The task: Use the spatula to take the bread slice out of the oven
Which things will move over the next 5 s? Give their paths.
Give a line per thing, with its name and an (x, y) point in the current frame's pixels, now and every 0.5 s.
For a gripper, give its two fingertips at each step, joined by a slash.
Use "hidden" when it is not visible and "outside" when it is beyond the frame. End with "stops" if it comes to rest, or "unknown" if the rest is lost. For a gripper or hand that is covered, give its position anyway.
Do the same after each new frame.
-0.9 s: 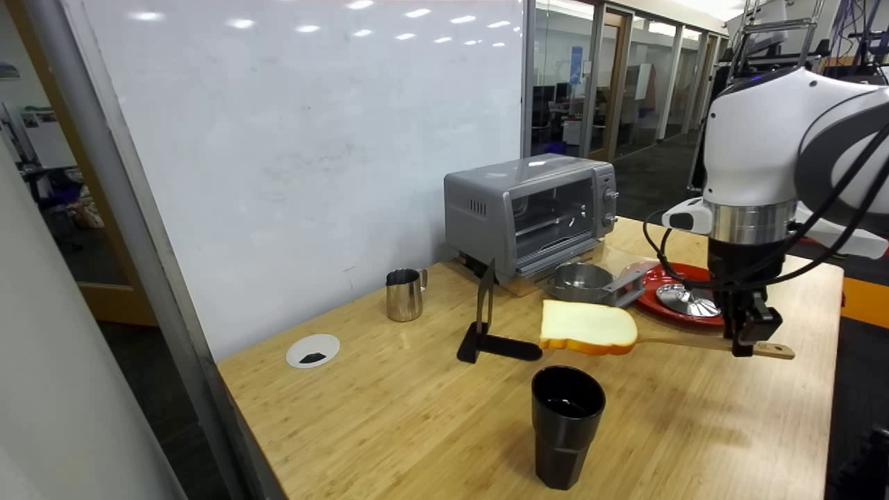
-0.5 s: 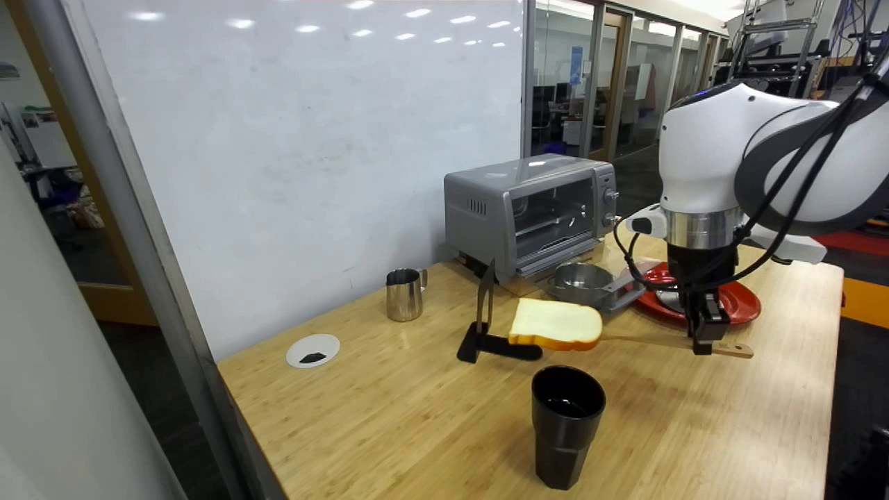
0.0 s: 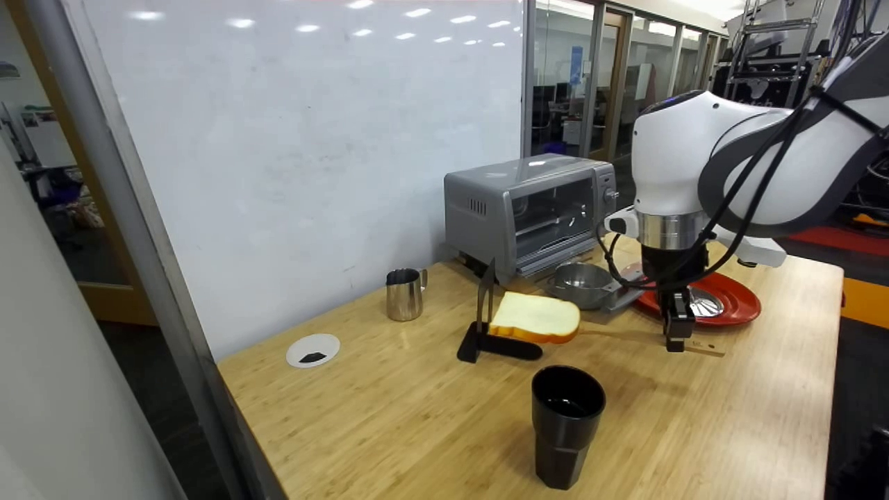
bread slice: (533, 318) (523, 321) (526, 320) (530, 321) (532, 317) (534, 313) (532, 310) (528, 315) (523, 321) (518, 320) (518, 329)
wooden spatula: (614, 333) (604, 336) (609, 331) (615, 326) (619, 317) (623, 308) (620, 301) (612, 300) (603, 300) (596, 297) (596, 307)
gripper: (673, 339)/(676, 349) (660, 342)/(663, 352) (666, 333)/(669, 343) (675, 331)/(678, 341) (686, 310)/(689, 319) (691, 298)/(694, 307) (677, 292)/(679, 300) (673, 285)/(675, 293) (659, 286)/(660, 293) (652, 281)/(653, 289) (648, 288)/(649, 296)

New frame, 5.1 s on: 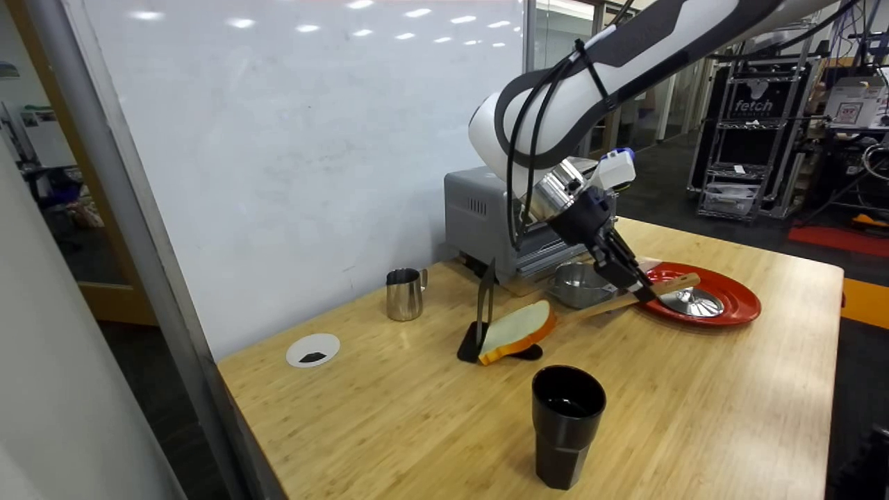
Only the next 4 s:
wooden spatula: (596, 310) (615, 307) (634, 305) (655, 307) (679, 319) (702, 331) (702, 348) (691, 367) (679, 386)
gripper: (649, 292)/(650, 300) (658, 298)/(660, 306) (671, 291)/(674, 299) (730, 277)/(736, 286) (773, 292)/(782, 302) (772, 315)/(785, 326) (742, 317)/(757, 326) (726, 337)/(741, 346) (719, 350)/(755, 370)

